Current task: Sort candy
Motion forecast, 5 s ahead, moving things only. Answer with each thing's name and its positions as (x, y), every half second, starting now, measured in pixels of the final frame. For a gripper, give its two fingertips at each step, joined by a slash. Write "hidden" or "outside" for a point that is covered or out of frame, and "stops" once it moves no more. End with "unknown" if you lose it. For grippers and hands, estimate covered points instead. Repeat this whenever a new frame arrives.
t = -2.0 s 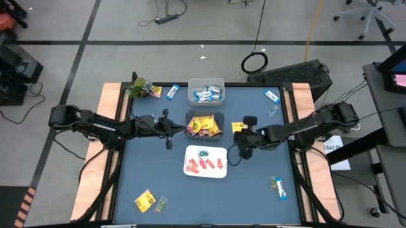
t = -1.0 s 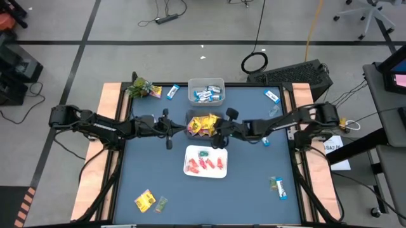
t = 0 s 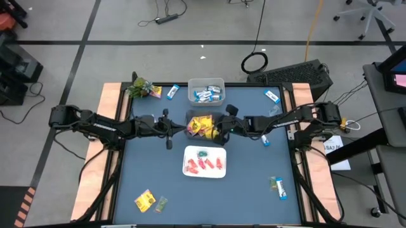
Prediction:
robot's left gripper: (186, 128)/(186, 128) (186, 128)/(186, 128) (186, 130)/(186, 130) (166, 137)/(166, 137) (160, 130)/(161, 135) (155, 126)/(156, 133) (156, 132)/(156, 132) (172, 150)/(172, 150) (197, 160)/(197, 160) (203, 158)/(203, 158) (201, 152)/(201, 157)
robot's right gripper: (213, 123)/(213, 121) (219, 120)/(219, 120) (234, 128)/(234, 128) stops

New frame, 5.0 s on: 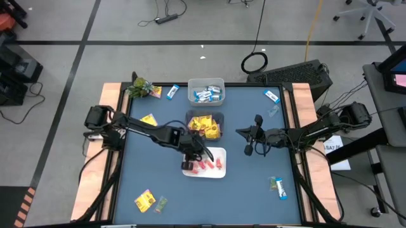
blue and white candy: (173, 92) (173, 92) (173, 92) (173, 92) (173, 92) (174, 92) (174, 93) (176, 86) (191, 84) (199, 88) (202, 93)
robot's left gripper: (201, 152)/(200, 157) (186, 132)/(186, 137) (165, 111)/(166, 116) (169, 89)/(171, 93) (171, 85)/(174, 89) (171, 87)/(175, 92) (173, 92)/(174, 94) (175, 89)/(175, 89) (191, 89)/(191, 89) (201, 88)/(201, 88) (199, 91)/(200, 93)

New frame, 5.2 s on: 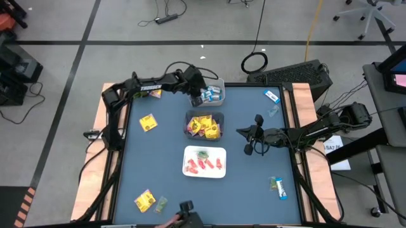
yellow candy packet: (148, 122) (148, 122) (148, 122) (148, 122) (148, 122) (148, 123) (148, 123) (154, 122) (176, 121) (199, 124) (204, 129)
robot's left gripper: (200, 90)/(201, 93) (191, 86)/(192, 90) (167, 95)/(168, 99) (160, 94)/(161, 99) (153, 105)/(153, 112) (151, 117)/(154, 122) (153, 122)/(154, 125) (157, 123)/(157, 123) (184, 119)/(184, 120) (205, 122)/(205, 122) (205, 126)/(205, 128)

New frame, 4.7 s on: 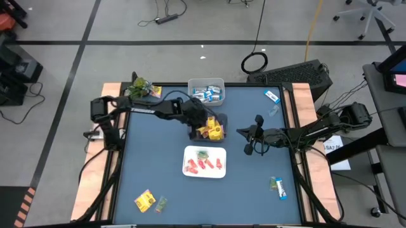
robot's left gripper: (205, 125)/(205, 126) (202, 124)/(202, 128) (185, 109)/(186, 115) (166, 121)/(166, 126) (155, 153)/(155, 158) (151, 188)/(150, 193) (159, 193)/(160, 198) (164, 204)/(166, 208) (164, 210)/(165, 215) (163, 209)/(165, 217) (166, 215)/(167, 219)
robot's right gripper: (237, 130)/(237, 130) (237, 130)/(237, 130) (237, 130)/(237, 130) (237, 131)/(237, 131) (237, 131)/(237, 131) (237, 131)/(237, 131) (237, 130)/(237, 130) (238, 137)/(238, 137) stops

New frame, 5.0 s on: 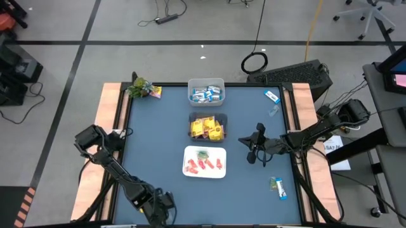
robot's left gripper: (166, 215)/(167, 219) (169, 200)/(169, 200) (201, 171)/(201, 171) (204, 156)/(204, 156) (202, 152)/(202, 158) (200, 145)/(200, 151) (190, 126)/(191, 132) (182, 119)/(183, 125) (178, 116)/(179, 121) stops
robot's right gripper: (239, 140)/(239, 140) (239, 140)/(239, 140) (239, 143)/(239, 143) (238, 144)/(238, 144) (233, 138)/(233, 138) (237, 122)/(237, 122) (258, 105)/(258, 105) (264, 98)/(266, 97) (264, 93)/(268, 91) (268, 96)/(272, 93) (267, 97)/(270, 95)

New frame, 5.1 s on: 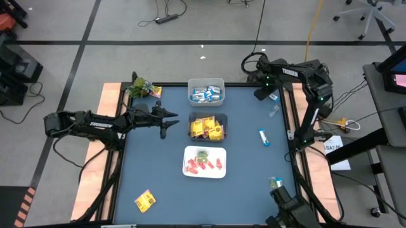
blue and white candy: (270, 94) hidden hidden hidden hidden hidden (223, 89) (211, 91) hidden (212, 92) (213, 92)
robot's left gripper: (178, 116)/(179, 121) (179, 115)/(180, 121) (179, 114)/(180, 120) (179, 112)/(180, 117) (180, 109)/(180, 109) stops
robot's right gripper: (268, 96)/(269, 95) (244, 82)/(244, 81) (214, 87)/(214, 87) (214, 89)/(214, 88) (218, 83)/(219, 82) (230, 97)/(230, 97) (226, 93)/(226, 93) (214, 85)/(214, 85) (213, 88)/(215, 86) (215, 86)/(215, 85) (227, 108)/(227, 108)

